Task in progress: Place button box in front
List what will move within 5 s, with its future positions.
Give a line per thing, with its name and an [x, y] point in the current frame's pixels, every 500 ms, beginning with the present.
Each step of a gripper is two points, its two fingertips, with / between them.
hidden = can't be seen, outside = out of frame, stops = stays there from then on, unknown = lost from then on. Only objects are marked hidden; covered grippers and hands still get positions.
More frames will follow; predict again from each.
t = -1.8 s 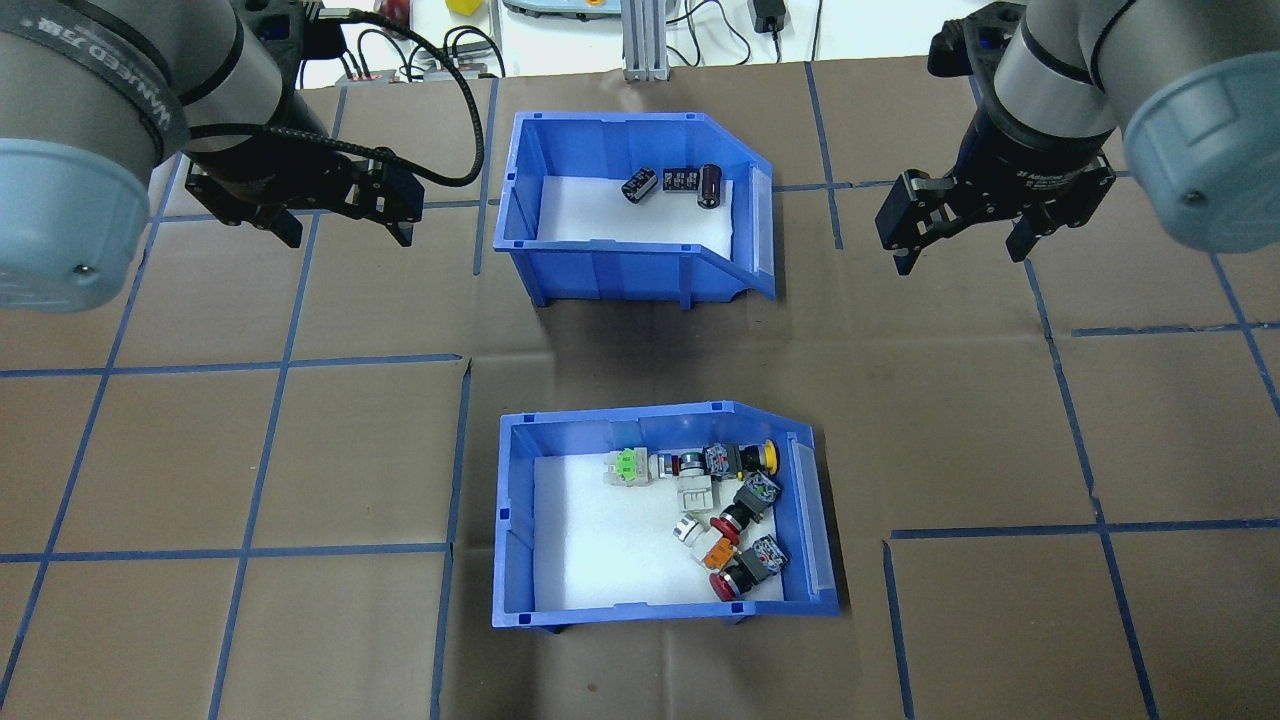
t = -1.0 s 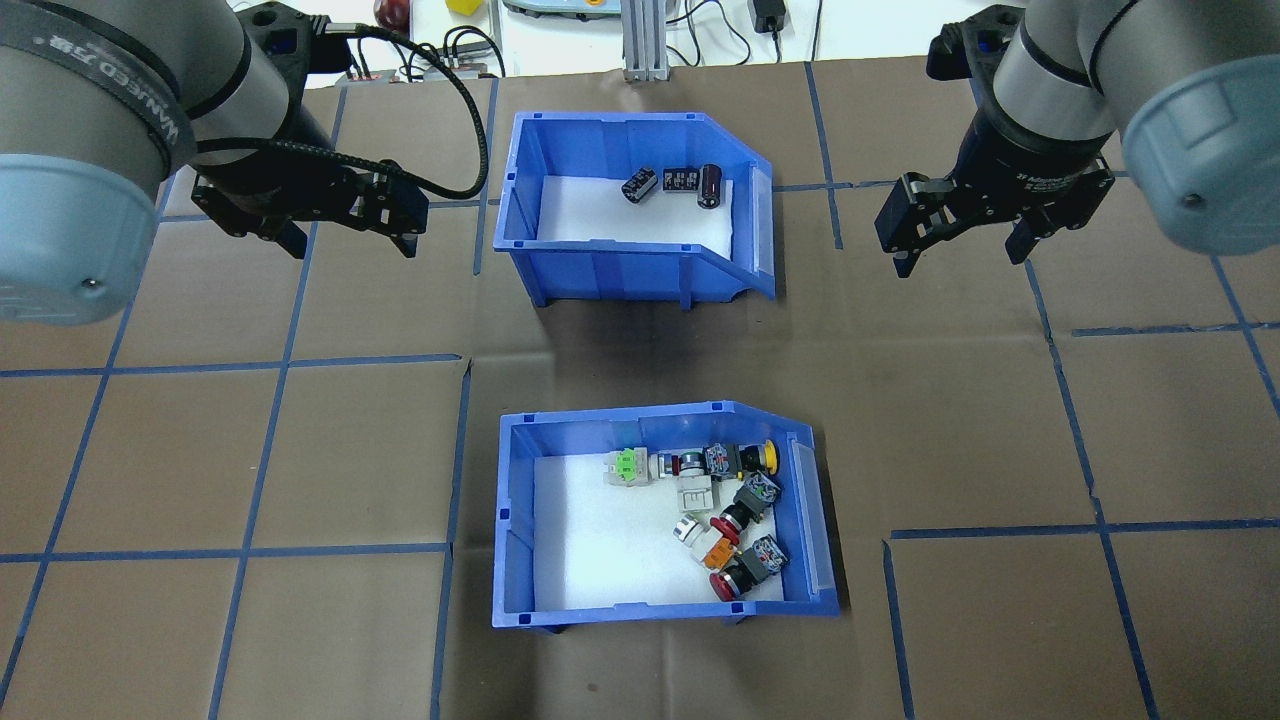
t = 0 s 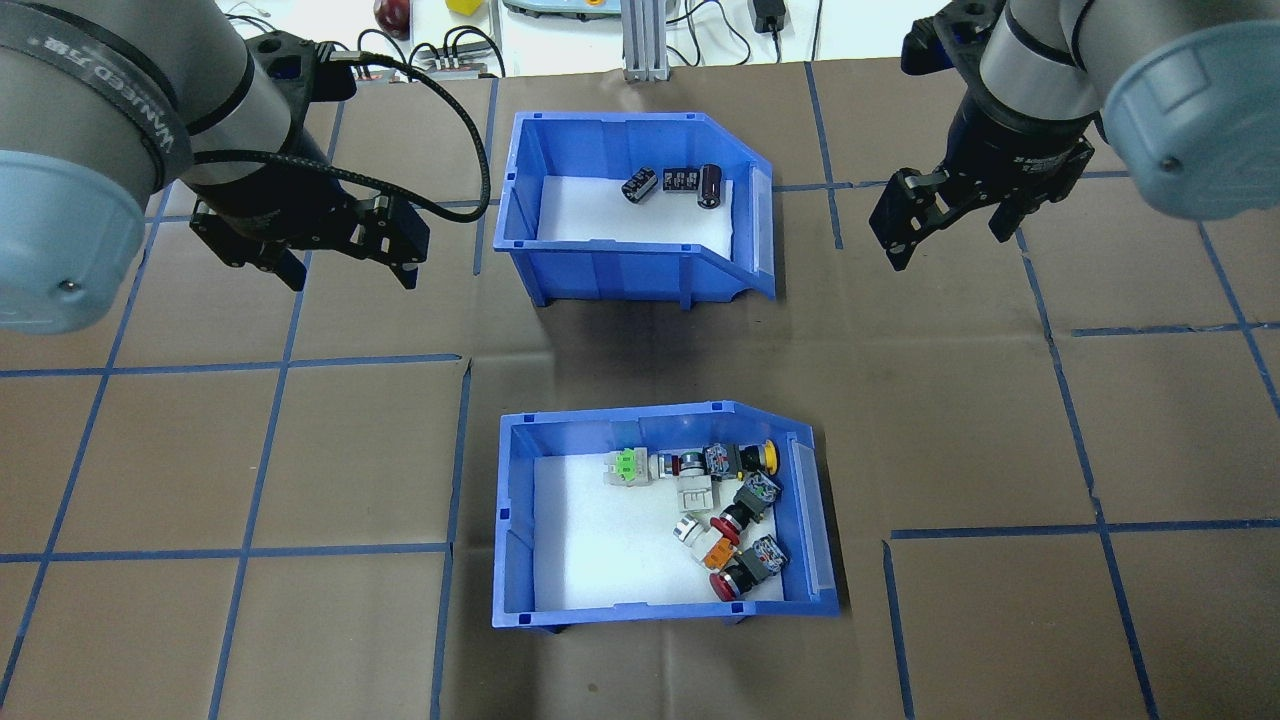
blue bin with push buttons: [662, 514] [662, 514] [662, 514] [662, 514] [662, 514] [662, 514] [662, 514] [662, 514] [661, 512] [647, 481] [641, 430]
blue bin with black capacitors: [636, 208] [636, 208] [636, 208] [636, 208] [636, 208] [636, 208] [636, 204] [655, 181] [730, 134] [885, 143] [1014, 169]
robot's left gripper: [306, 279]/[409, 278] [309, 326]/[415, 304] [330, 423]/[430, 370] [403, 524]/[483, 441] [460, 602]/[510, 503] [581, 601]/[594, 499] [601, 640]/[602, 539] [620, 645]/[617, 552] [634, 628]/[633, 576] [617, 580]/[617, 580] [638, 534]/[638, 534]
robot's right gripper: [896, 262]/[993, 236] [864, 210]/[933, 162] [739, 183]/[772, 122] [633, 212]/[649, 148] [598, 273]/[608, 211] [604, 290]/[609, 258] [604, 266]/[605, 262] [608, 243]/[609, 239] [701, 189]/[701, 186] [880, 178]/[879, 175] [1019, 225]/[1018, 221]

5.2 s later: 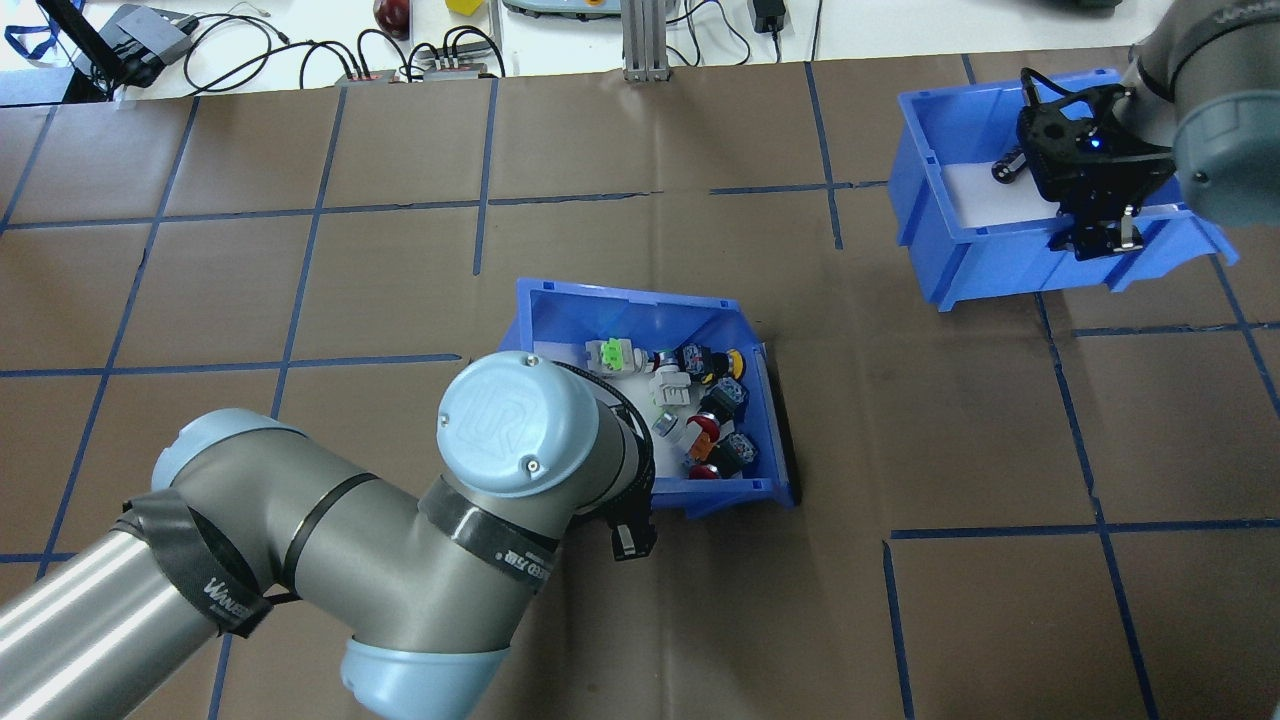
blue bin with push buttons: [644, 396] [657, 277] [692, 204] [692, 204] [687, 193] [680, 195] [684, 208] stops
blue bin with black capacitors: [1052, 190] [1058, 203] [1052, 206] [1048, 212] [1048, 212] [1048, 212] [1048, 214] [1048, 214] [1048, 216] [1042, 242] [1035, 306]
robot's left gripper: [644, 493]/[644, 493] [649, 369]/[649, 369] [684, 272]/[684, 272] [677, 262]/[677, 262] [671, 254]/[671, 254] [662, 255]/[662, 255] [665, 272]/[664, 261] [662, 302]/[660, 238] [656, 291]/[656, 222] [580, 308]/[602, 225] [430, 382]/[510, 303]
robot's right gripper: [1058, 251]/[1056, 247] [1074, 273]/[1072, 269] [1056, 276]/[1055, 272] [1052, 281]/[1051, 276] [1053, 281]/[1052, 277] [1052, 282]/[1051, 277] [1051, 283]/[1050, 278] [1051, 283]/[1050, 278] [1051, 284]/[1050, 279] [1049, 312]/[1047, 306] [1047, 383]/[1045, 377]

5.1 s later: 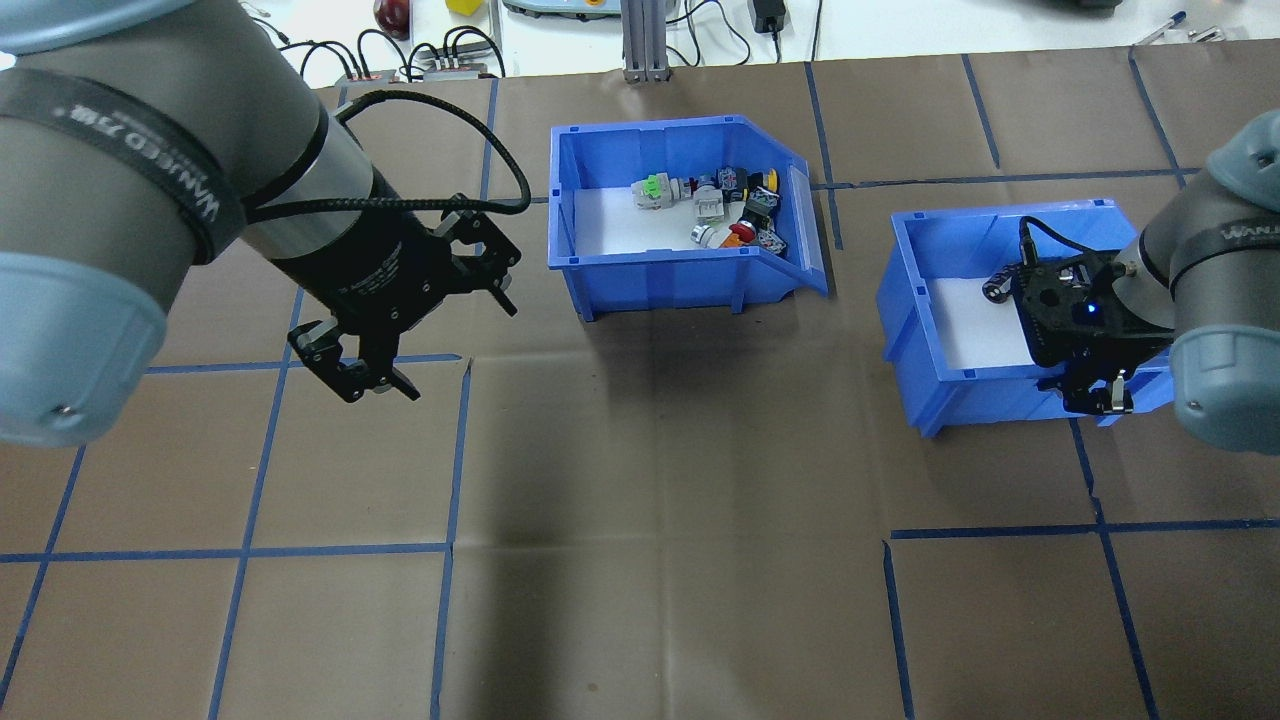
blue bin with black capacitors: [1034, 316] [1020, 361] [979, 390] [893, 418] [809, 427] [745, 447] [732, 463] stops
robot's left gripper: [414, 389]/[503, 316] [339, 444]/[452, 433] [253, 427]/[369, 432] [205, 406]/[321, 403] [215, 388]/[327, 393] [225, 386]/[335, 395] [226, 389]/[336, 398] [226, 391]/[336, 400] [224, 394]/[335, 404] [228, 391]/[338, 400] [233, 378]/[341, 390]
robot's right gripper: [1046, 392]/[1044, 386] [1035, 439]/[1032, 432] [979, 475]/[977, 468] [882, 511]/[881, 504] [794, 526]/[794, 519] [720, 546]/[719, 539] [708, 601]/[706, 509] [700, 574]/[700, 480] [701, 488]/[717, 395] [801, 353]/[858, 281] [895, 244]/[992, 212]

